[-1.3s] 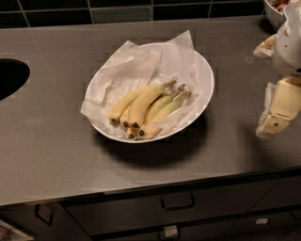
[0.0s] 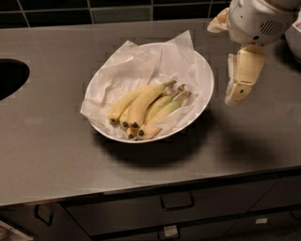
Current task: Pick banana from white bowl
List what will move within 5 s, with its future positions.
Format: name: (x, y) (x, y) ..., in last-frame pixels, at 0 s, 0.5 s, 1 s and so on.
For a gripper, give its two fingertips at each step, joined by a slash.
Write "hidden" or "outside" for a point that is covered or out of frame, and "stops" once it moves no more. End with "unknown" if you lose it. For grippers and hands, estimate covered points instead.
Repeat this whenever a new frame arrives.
robot gripper: (209, 29)/(230, 103) (196, 30)/(222, 102) (177, 34)/(208, 101) (154, 38)/(192, 101) (131, 43)/(175, 101) (127, 46)/(169, 101) (130, 58)/(162, 100) (135, 71)/(157, 101) (134, 76)/(154, 101) (132, 81)/(150, 101) (132, 84)/(148, 104)

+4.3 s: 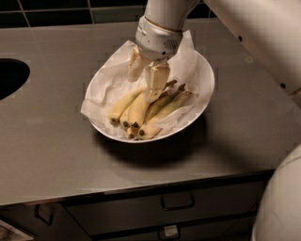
yellow banana: (146, 100) (146, 100) (146, 100) (146, 100) (146, 100) (145, 100) (144, 101) (142, 100) (137, 97) (134, 93) (133, 88)
robot gripper: (132, 80)/(150, 100) (132, 83)/(149, 103) (132, 87)/(149, 106) (133, 91)/(150, 109) (134, 93)/(150, 110) (134, 95)/(150, 110) (135, 96)/(150, 111) (135, 95)/(148, 108) (133, 89)/(145, 102) (129, 81)/(142, 94) (126, 76)/(141, 89)

